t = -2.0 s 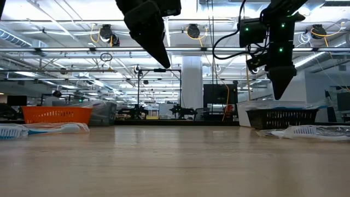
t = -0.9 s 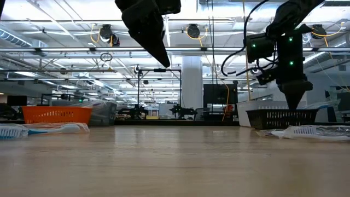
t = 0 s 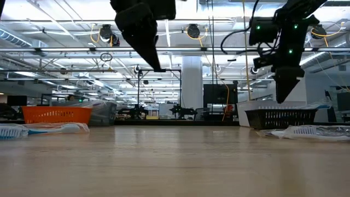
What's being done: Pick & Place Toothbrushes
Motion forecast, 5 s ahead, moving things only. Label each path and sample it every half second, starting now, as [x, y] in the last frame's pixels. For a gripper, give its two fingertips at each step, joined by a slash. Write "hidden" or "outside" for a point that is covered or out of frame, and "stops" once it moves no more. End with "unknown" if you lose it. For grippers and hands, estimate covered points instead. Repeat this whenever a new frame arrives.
wrapped blue toothbrush: [39, 130] [39, 130] [39, 130] [39, 130] [39, 130] [39, 131] [38, 131] [87, 104] [143, 67] [180, 37] [191, 32]
robot's left gripper: [161, 71]/[161, 71] [131, 84]/[130, 85] [85, 97]/[83, 100] [46, 104]/[46, 108] [20, 127]/[20, 130] [14, 139]/[14, 142] [16, 140]/[16, 140] [84, 105]/[84, 105] [160, 65]/[160, 65] [188, 29]/[188, 29] [195, 33]/[195, 33]
robot's right gripper: [280, 99]/[280, 97] [253, 76]/[251, 79] [252, 66]/[248, 70] [248, 70]/[244, 74] [246, 69]/[243, 72] [243, 66]/[239, 70] [243, 66]/[239, 69] [241, 63]/[237, 67] [230, 50]/[227, 55] [205, 27]/[204, 35] [193, 22]/[193, 28]

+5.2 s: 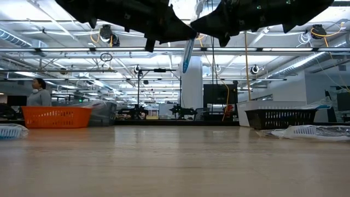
wrapped blue toothbrush: [192, 34] [217, 45] [241, 57] [265, 68] [281, 78] [297, 87] [296, 94] [292, 103] [292, 107] stops
robot's left gripper: [195, 34]/[195, 34] [194, 37]/[195, 35] [192, 41]/[195, 38] [192, 41]/[195, 38] [192, 41]/[195, 38] [192, 42]/[195, 39] [192, 43]/[195, 40] [192, 44]/[194, 41] [192, 44]/[194, 41] [190, 48]/[193, 45] [190, 50]/[192, 47]
robot's right gripper: [193, 25]/[193, 27] [196, 32]/[196, 32] [220, 41]/[220, 42] [255, 61]/[255, 61] [282, 72]/[282, 72] [289, 84]/[289, 84] [286, 89]/[286, 89] [284, 90]/[284, 91] [275, 91]/[276, 91] [276, 85]/[276, 88] [299, 105]/[296, 109]

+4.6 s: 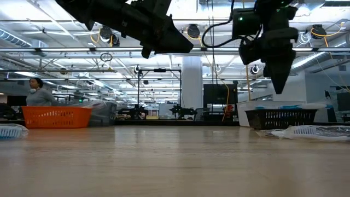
wrapped dark gray toothbrush: [306, 132] [306, 132] [306, 133] [304, 131] [290, 116] [259, 76] [224, 40] [211, 29] [208, 30] stops
wrapped purple toothbrush: [323, 133] [323, 133] [324, 133] [328, 133] [328, 126] [318, 134] [313, 134] stops
robot's left gripper: [190, 49]/[193, 46] [190, 50]/[192, 47] [190, 50]/[192, 47] [189, 53]/[191, 50] [188, 53]/[191, 51] [191, 47]/[193, 44] [194, 35]/[197, 31] [198, 19]/[200, 14] [199, 14]/[201, 8] [206, 17]/[208, 11] [208, 21]/[208, 20]
robot's right gripper: [281, 87]/[280, 90] [302, 113]/[298, 116] [297, 120]/[294, 121] [297, 143]/[293, 143] [287, 134]/[287, 134] [235, 64]/[235, 64] [208, 14]/[208, 14] [199, 4]/[199, 5] outside outside [196, 2]/[196, 3]

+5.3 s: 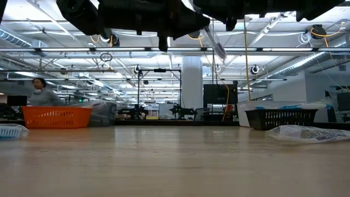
wrapped dark gray toothbrush: [208, 30] [166, 36] [100, 58] [75, 71] [64, 86] [61, 91] [63, 100] [64, 108] stops
robot's left gripper: [208, 21]/[208, 21] [174, 39]/[174, 39] [108, 59]/[108, 60] [77, 74]/[77, 74] [69, 86]/[69, 86] [67, 90]/[67, 90] [63, 102]/[64, 103] [62, 103]/[64, 106] [64, 95]/[68, 102] [57, 97]/[61, 97] [26, 100]/[27, 96]
robot's right gripper: [196, 3]/[196, 7] [196, 8]/[196, 12] [196, 10]/[196, 14] [196, 13]/[197, 17] [196, 14]/[197, 17] [197, 15]/[197, 19] [197, 15]/[197, 19] [197, 15]/[197, 19] [197, 15]/[197, 19] [197, 15]/[197, 19] [197, 19]/[197, 22]

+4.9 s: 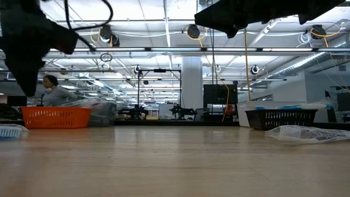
wrapped blue and white toothbrush: [7, 132] [5, 132] [8, 128] [24, 118] [91, 83] [162, 39] [194, 22] [198, 24] [200, 23] [204, 31] [219, 45]
robot's left gripper: [32, 98]/[34, 95] outside outside [25, 123]/[25, 123] [131, 68]/[131, 68] [187, 22]/[187, 22] outside [207, 10]/[207, 10] [211, 6]/[211, 6] [216, 12]/[216, 12] [210, 17]/[212, 15]
robot's right gripper: [197, 18]/[197, 22] [197, 20]/[197, 24] [198, 23]/[198, 26] [202, 21]/[203, 25] [203, 25]/[203, 28] [203, 26]/[203, 30] [203, 25]/[203, 29] [204, 29]/[204, 33] [203, 30]/[202, 33] [202, 28]/[202, 29] [205, 32]/[205, 32]

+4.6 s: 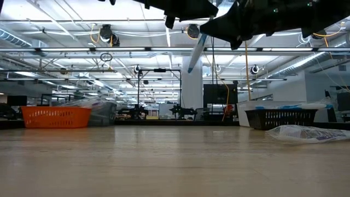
wrapped blue and white toothbrush: [205, 33] [223, 49] [242, 64] [254, 76] [257, 83] [264, 86] [285, 79] [293, 83] [293, 93] [293, 104] [293, 106]
robot's left gripper: [216, 13]/[216, 12] [205, 17]/[208, 15] [195, 32]/[198, 29] [195, 33]/[198, 30] [195, 33]/[198, 31] [194, 34]/[197, 32] [194, 34]/[197, 32] [194, 34]/[197, 32] [194, 35]/[197, 33] [193, 36]/[197, 34] [190, 42]/[193, 40]
robot's right gripper: [203, 30]/[202, 30] [208, 33]/[208, 34] [237, 52]/[237, 52] [255, 75]/[255, 74] [254, 86]/[255, 86] [256, 83]/[256, 83] [268, 68]/[268, 68] [297, 81]/[297, 81] [293, 88]/[294, 88] [289, 89]/[290, 89] [280, 76]/[279, 80]

